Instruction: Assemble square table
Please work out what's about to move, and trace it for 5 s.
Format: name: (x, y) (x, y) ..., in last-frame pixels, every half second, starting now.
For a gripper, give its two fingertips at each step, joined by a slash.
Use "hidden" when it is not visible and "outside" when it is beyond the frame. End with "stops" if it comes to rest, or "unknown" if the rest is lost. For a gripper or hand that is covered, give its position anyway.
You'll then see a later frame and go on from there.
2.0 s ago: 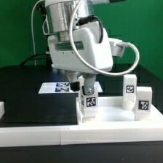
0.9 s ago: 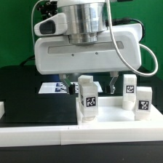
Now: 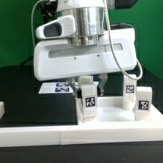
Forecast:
gripper: (78, 98)/(98, 95) (81, 98)/(95, 96) (82, 97)/(95, 98) (85, 96)/(92, 98) (86, 96)/(91, 99) (79, 96)/(102, 99) (77, 97)/(108, 97) (75, 98)/(106, 96) (79, 99)/(97, 97) (82, 98)/(95, 97) (83, 98)/(96, 98)

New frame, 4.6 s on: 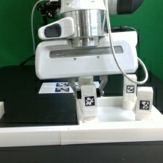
white table leg: (89, 103) (89, 103) (89, 103) (90, 103) (91, 103) (90, 103) (88, 103) (87, 103) (85, 104) stops
white square tabletop with attached legs: (117, 111) (117, 111) (117, 111) (117, 111) (116, 111) (113, 111) (110, 110) (109, 110) (111, 111) (112, 111) (114, 111)
gripper: (82, 98)/(96, 97) (83, 98)/(96, 98) (85, 98)/(94, 99) (79, 97)/(101, 99) (77, 98)/(108, 97) (77, 99)/(108, 96) (71, 100)/(98, 97) (79, 100)/(91, 98) (78, 100)/(91, 99) (78, 100)/(91, 99) (82, 99)/(92, 100)

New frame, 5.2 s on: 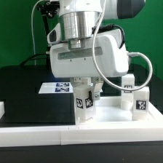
white table leg: (85, 104) (87, 104) stops
gripper: (82, 99)/(92, 100) (74, 99)/(100, 100) (71, 100)/(102, 98) (73, 99)/(104, 97) (81, 98)/(95, 97) (81, 98)/(95, 97) (82, 98)/(95, 98) (82, 98)/(92, 98) (77, 97)/(99, 99) (73, 99)/(104, 98) (71, 98)/(102, 96)

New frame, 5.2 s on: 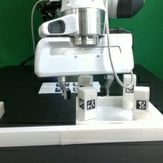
gripper: (70, 98)/(101, 96) (78, 98)/(93, 97) (78, 99)/(92, 98) (80, 98)/(92, 99) (84, 97)/(91, 99) (80, 96)/(97, 100) (76, 97)/(105, 98) (75, 98)/(106, 97) (73, 99)/(104, 97) (81, 98)/(96, 97) (81, 98)/(95, 98)

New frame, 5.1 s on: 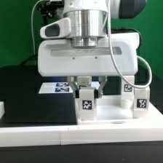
white table leg: (88, 104) (89, 104) (89, 104) (89, 104) (89, 104) (89, 104) (89, 104) (88, 104) (87, 104) (85, 104) (85, 104)
gripper: (81, 98)/(95, 98) (82, 97)/(93, 98) (85, 97)/(91, 99) (81, 96)/(97, 100) (75, 97)/(102, 98) (72, 98)/(104, 97) (74, 98)/(100, 97) (81, 98)/(94, 97) (80, 98)/(93, 98) (78, 97)/(92, 98) (71, 97)/(99, 99)

